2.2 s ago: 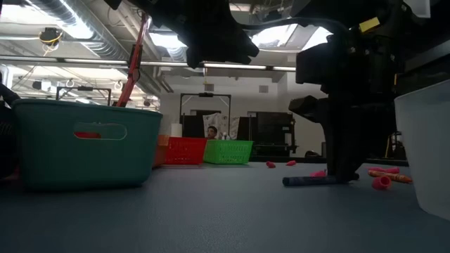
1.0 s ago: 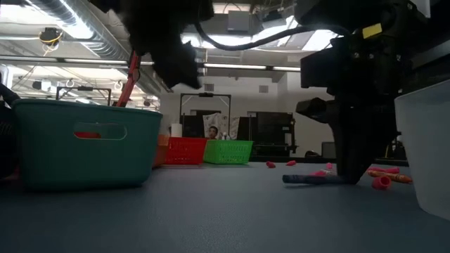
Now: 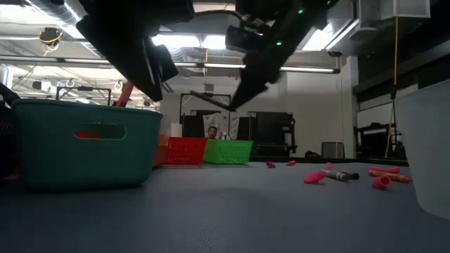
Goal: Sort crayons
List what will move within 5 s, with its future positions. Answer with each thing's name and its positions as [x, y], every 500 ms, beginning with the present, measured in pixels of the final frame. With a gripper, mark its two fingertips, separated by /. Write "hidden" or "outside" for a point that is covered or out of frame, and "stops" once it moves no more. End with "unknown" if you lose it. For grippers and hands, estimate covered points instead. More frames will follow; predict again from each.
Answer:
blue crayon: [213, 101] [183, 94] hidden hidden hidden hidden hidden hidden hidden hidden hidden
robot's left gripper: [157, 101]/[147, 90] [162, 98]/[152, 87] [168, 99]/[160, 89] [170, 99]/[162, 89] [205, 82]/[201, 74] [215, 75]/[213, 66] [217, 73]/[215, 64] [218, 72]/[216, 63] [217, 73]/[216, 64] [220, 75]/[220, 68] [235, 64]/[237, 56]
robot's right gripper: [231, 103]/[231, 103] [195, 98]/[195, 98] [191, 104]/[194, 104] [209, 95]/[212, 96] [290, 76]/[289, 80] [375, 88]/[364, 90] [390, 130]/[370, 128] [401, 166]/[379, 161] [406, 187]/[384, 181] [411, 188]/[392, 184] [406, 187]/[402, 187]

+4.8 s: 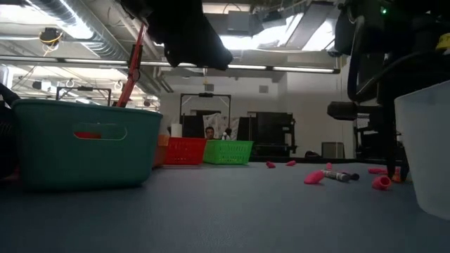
orange crayon: [397, 177] [393, 175] [339, 140] [290, 94] [255, 59] [254, 60] [253, 59] [252, 57] [251, 59] [188, 70] [111, 82]
robot's left gripper: [228, 69]/[229, 62] [239, 63]/[242, 56] [242, 66]/[244, 61] [241, 64]/[241, 58] [248, 52]/[248, 44] [250, 51]/[252, 44] [256, 41]/[258, 33] [257, 39]/[258, 34] [257, 37]/[257, 37] [207, 44]/[207, 43] [120, 71]/[120, 71]
robot's right gripper: [405, 187]/[402, 187] [397, 178]/[390, 177] [340, 140]/[334, 139] [285, 88]/[282, 88] [252, 51]/[251, 51] [252, 51]/[251, 52] [253, 51]/[251, 52] [250, 47]/[249, 48] [251, 47]/[249, 49] [263, 63]/[257, 65] [270, 73]/[262, 73]

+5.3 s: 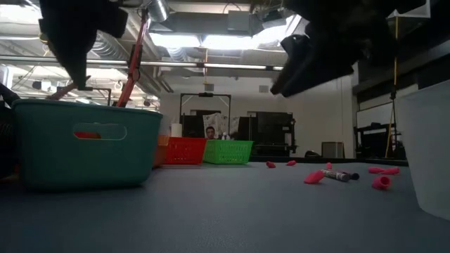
gray crayon: [335, 175] [335, 175] [335, 175] [335, 175] [338, 176] [339, 170] [329, 153] [320, 137] [266, 97] [211, 40] [192, 12]
purple crayon: [349, 176] [349, 176] [349, 176] [349, 176] [356, 176] [373, 176] [389, 176] [405, 176] [412, 176] stops
robot's left gripper: [82, 87]/[82, 87] [68, 105]/[69, 105] [83, 104]/[85, 102] [89, 103]/[92, 101] [115, 94]/[119, 89] [164, 62]/[167, 53] [175, 52]/[177, 42] [175, 52]/[177, 42] [176, 51]/[175, 43] [174, 45]/[169, 40] [189, 25]/[185, 18]
robot's right gripper: [281, 86]/[272, 85] [326, 123]/[308, 117] [345, 149]/[319, 140] [348, 180]/[321, 170] [346, 180]/[330, 174] [343, 180]/[335, 177] [338, 178]/[335, 177] [334, 175]/[330, 173] [262, 101]/[259, 99] [193, 4]/[192, 4] outside

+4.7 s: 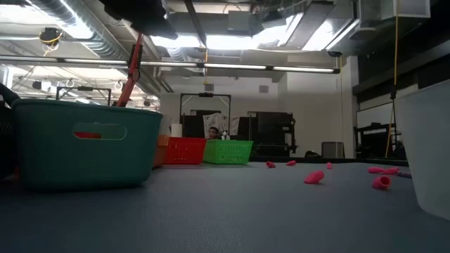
gray crayon: [193, 16] hidden hidden hidden hidden hidden hidden [108, 44] [116, 83] hidden hidden
robot's left gripper: [178, 40]/[173, 35] [191, 19]/[187, 12] [196, 5]/outside outside outside [172, 28]/[172, 27] [103, 47]/[101, 45] [92, 93]/[89, 91] [106, 111]/[104, 110] [111, 115]/[102, 110] [145, 94]/[139, 86]
robot's right gripper: outside outside outside outside outside [201, 18]/[199, 19] [249, 68]/[237, 66] [278, 91]/[266, 91] [313, 103]/[299, 103] [371, 93]/[357, 95] [415, 135]/[414, 135]

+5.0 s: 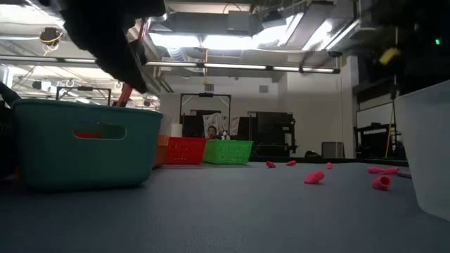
purple crayon: [412, 176] [412, 176] [411, 176] [395, 177] [378, 180] stops
robot's left gripper: [145, 94]/[139, 86] [149, 90]/[145, 83] [149, 90]/[145, 82] [150, 89]/[146, 82] [151, 88]/[147, 80] [151, 88]/[147, 80] [159, 88]/[156, 82] [194, 54]/[194, 47] [156, 24]/[155, 18] [116, 43]/[113, 36] [104, 35]/[99, 30]
robot's right gripper: [415, 135]/[414, 135] [413, 153]/[420, 154] [415, 173]/[422, 171] [416, 175]/[425, 173] [424, 177]/[434, 176] [440, 178]/[447, 177] [443, 178]/[444, 177] [434, 174]/[435, 174] [394, 134]/[395, 134] [346, 66]/[346, 68] outside

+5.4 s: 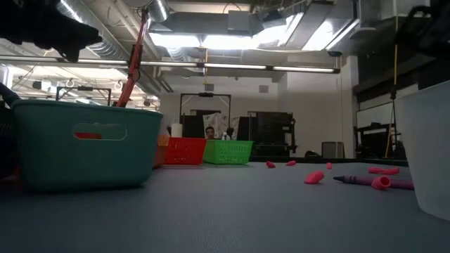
robot's left gripper: [104, 38]/[99, 33] [111, 50]/[106, 45] [120, 59]/[117, 57] [118, 58]/[113, 55] [118, 59]/[114, 56] [119, 67]/[114, 65] [119, 73]/[115, 70] [119, 73]/[115, 70] [119, 72]/[115, 70] [119, 72]/[115, 70] [118, 56]/[113, 53]
robot's right gripper: outside outside outside [415, 38]/[397, 61] [337, 113]/[337, 119] [357, 173]/[355, 174] [356, 180]/[355, 180] stops

